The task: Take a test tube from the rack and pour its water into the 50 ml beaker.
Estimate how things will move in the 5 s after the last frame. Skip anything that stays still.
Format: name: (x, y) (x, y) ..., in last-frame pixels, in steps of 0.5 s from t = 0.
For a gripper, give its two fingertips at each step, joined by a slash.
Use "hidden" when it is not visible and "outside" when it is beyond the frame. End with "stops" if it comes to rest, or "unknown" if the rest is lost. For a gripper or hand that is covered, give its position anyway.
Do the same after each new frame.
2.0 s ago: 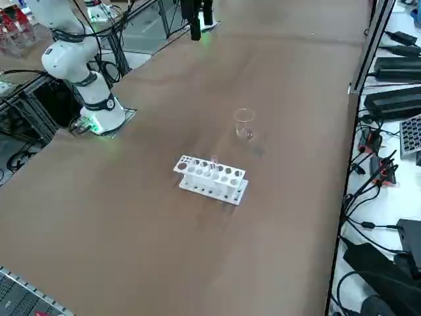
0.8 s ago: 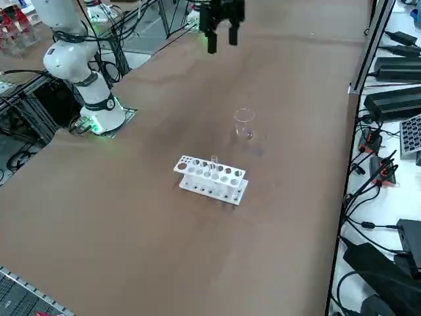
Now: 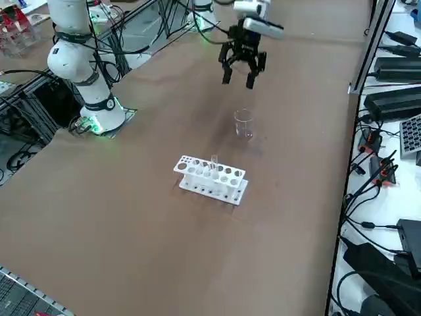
gripper: (225, 84)/(249, 89) (223, 103)/(248, 112) (223, 113)/(250, 121) (222, 121)/(249, 127) (222, 129)/(248, 133) (215, 144)/(240, 150) (208, 152)/(233, 159) (204, 157)/(228, 164) (201, 163)/(225, 170) (200, 167)/(223, 173) (201, 170)/(220, 175)

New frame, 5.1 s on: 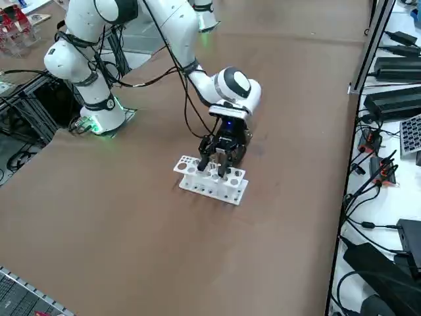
clear glass test tube: (215, 172) (215, 172) (215, 172) (215, 172) (216, 163) (220, 143) (225, 123) (232, 110) (239, 96) (245, 83) (250, 87)
gripper: (201, 170)/(219, 176) (204, 172)/(216, 175) (207, 173)/(214, 175) (208, 171)/(214, 173) (209, 161)/(216, 163) (211, 142)/(218, 144) (217, 117)/(224, 118) (234, 85)/(242, 86) (236, 81)/(242, 82) (239, 84)/(244, 85) (245, 90)/(251, 91)

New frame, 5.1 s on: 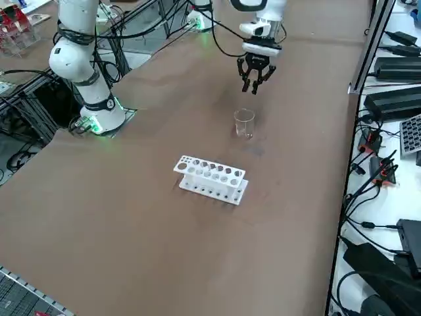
clear glass test tube: (251, 88) (251, 89) (250, 90) (249, 92) (248, 94) (248, 95) stops
gripper: (246, 92)/(252, 93) (246, 95)/(251, 96) (245, 97)/(250, 98) (244, 99)/(249, 101) stops

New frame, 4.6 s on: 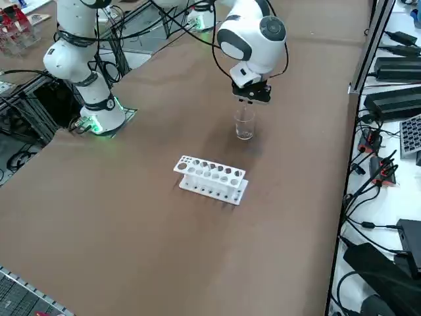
clear glass test tube: (247, 97) (247, 97) (247, 96) (250, 91) (241, 94) (228, 99) (216, 109) (209, 128) (210, 135) (211, 143) (211, 149)
gripper: (243, 100)/(248, 102) (243, 101)/(248, 102) (243, 101)/(248, 102) (245, 99)/(249, 101) (233, 90)/(238, 92) (216, 94)/(221, 97) (208, 107)/(213, 110) (199, 124)/(204, 128) (199, 135)/(205, 138) (201, 140)/(207, 143) (202, 147)/(208, 150)

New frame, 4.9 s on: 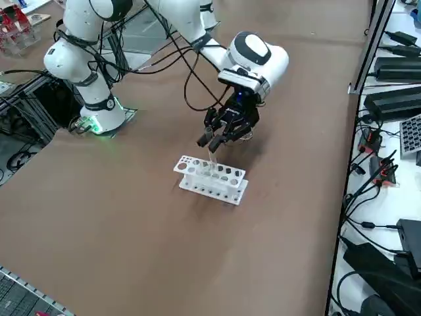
clear glass test tube: (211, 148) (212, 150) (212, 152) (213, 154) (213, 156) (213, 159) (214, 163) (214, 166) (213, 168) stops
gripper: (202, 146)/(208, 149) (203, 148)/(209, 151) (203, 149)/(209, 152) (204, 151)/(210, 154) (204, 152)/(210, 155) (205, 156)/(211, 159) (205, 161)/(211, 164) (205, 164)/(211, 167) (204, 165)/(210, 169) stops

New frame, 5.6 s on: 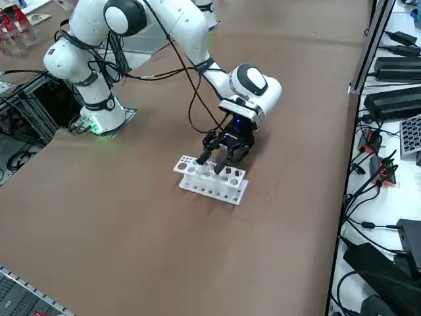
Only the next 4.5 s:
gripper: (200, 164)/(214, 172) (199, 155)/(223, 169) (205, 124)/(232, 141) (207, 91)/(234, 106) (205, 65)/(227, 67) (204, 61)/(220, 51) (200, 48)/(216, 36) (193, 40)/(207, 28) (189, 34)/(202, 20) (188, 33)/(200, 19)

